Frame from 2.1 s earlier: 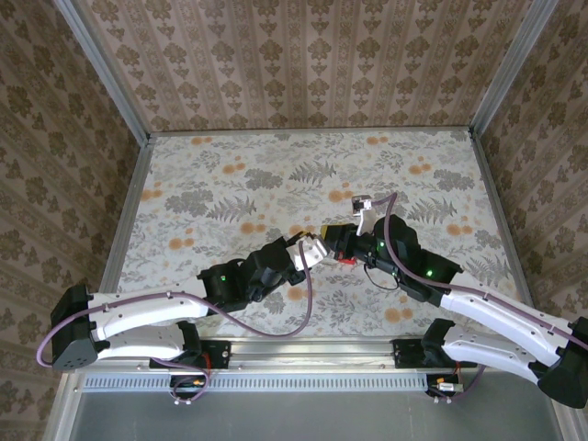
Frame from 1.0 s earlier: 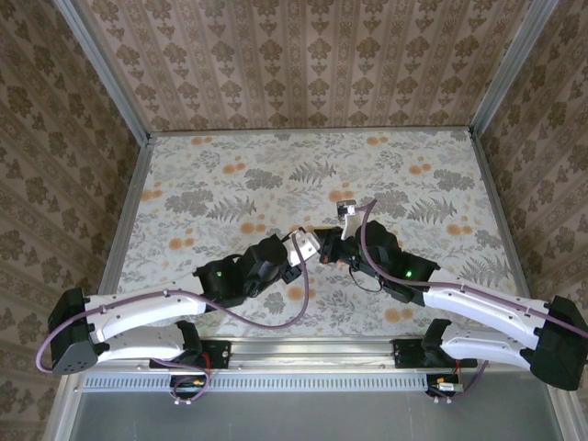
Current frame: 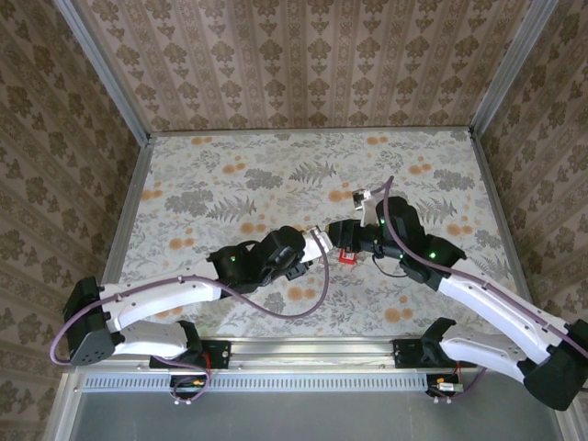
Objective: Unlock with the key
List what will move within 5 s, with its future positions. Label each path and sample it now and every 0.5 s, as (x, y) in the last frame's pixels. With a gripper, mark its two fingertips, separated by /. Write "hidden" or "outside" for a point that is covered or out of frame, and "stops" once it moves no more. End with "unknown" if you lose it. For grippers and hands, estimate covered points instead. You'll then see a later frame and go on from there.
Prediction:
robot's left gripper: (308, 239)/(311, 246) (304, 246)/(306, 253) (304, 246)/(307, 253) (305, 245)/(307, 252) (305, 243)/(305, 249) (306, 240)/(307, 246) (304, 245)/(307, 252) (308, 250)/(310, 257) (309, 252)/(310, 259) (310, 246)/(315, 265) (284, 231)/(293, 247)
robot's right gripper: (326, 229)/(332, 228) (318, 237)/(322, 237) (315, 242)/(319, 242) (313, 242)/(316, 242) (313, 242)/(314, 243) (319, 234)/(326, 237) (322, 239)/(330, 239) (311, 253)/(319, 251) (309, 254)/(312, 252) (310, 254)/(311, 254) (323, 242)/(325, 242)

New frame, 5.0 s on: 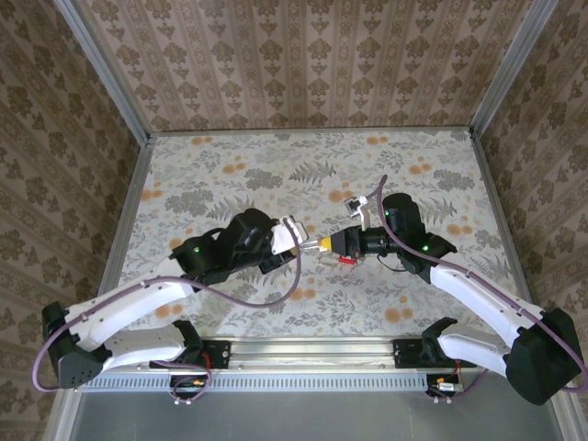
brass padlock with long shackle: (314, 245) (323, 245) (320, 243) (309, 248) (297, 244) (287, 234) (285, 235) (284, 243) (279, 249) (276, 255) (276, 255)
robot's left gripper: (285, 231)/(293, 248) (306, 245)/(309, 252) (303, 246)/(303, 247) (283, 225)/(299, 248) (252, 221)/(279, 243) (237, 217)/(268, 235) (236, 217)/(266, 234) (239, 216)/(270, 234) (244, 216)/(274, 234) stops
robot's right gripper: (323, 242)/(325, 242) (323, 245)/(324, 245) (319, 245)/(320, 245) (309, 250)/(310, 250) (305, 239)/(307, 239) (293, 226)/(295, 226) (290, 235)/(291, 235) (290, 244)/(292, 244) (281, 253)/(284, 253) (283, 251)/(291, 253) (298, 244)/(311, 245)

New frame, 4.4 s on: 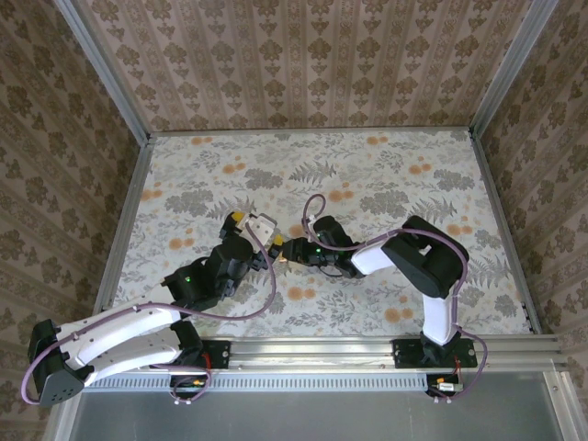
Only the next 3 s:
robot's left gripper: (244, 216)/(275, 235) (245, 217)/(275, 236) (231, 196)/(270, 213) (167, 217)/(204, 216) (170, 225)/(203, 223) (175, 205)/(207, 204) (180, 207)/(211, 208)
robot's right gripper: (282, 251)/(288, 253) (296, 249)/(308, 252) (324, 206)/(355, 197) (372, 210)/(407, 203) (386, 212)/(419, 208) (392, 203)/(424, 202) (392, 202)/(424, 201)

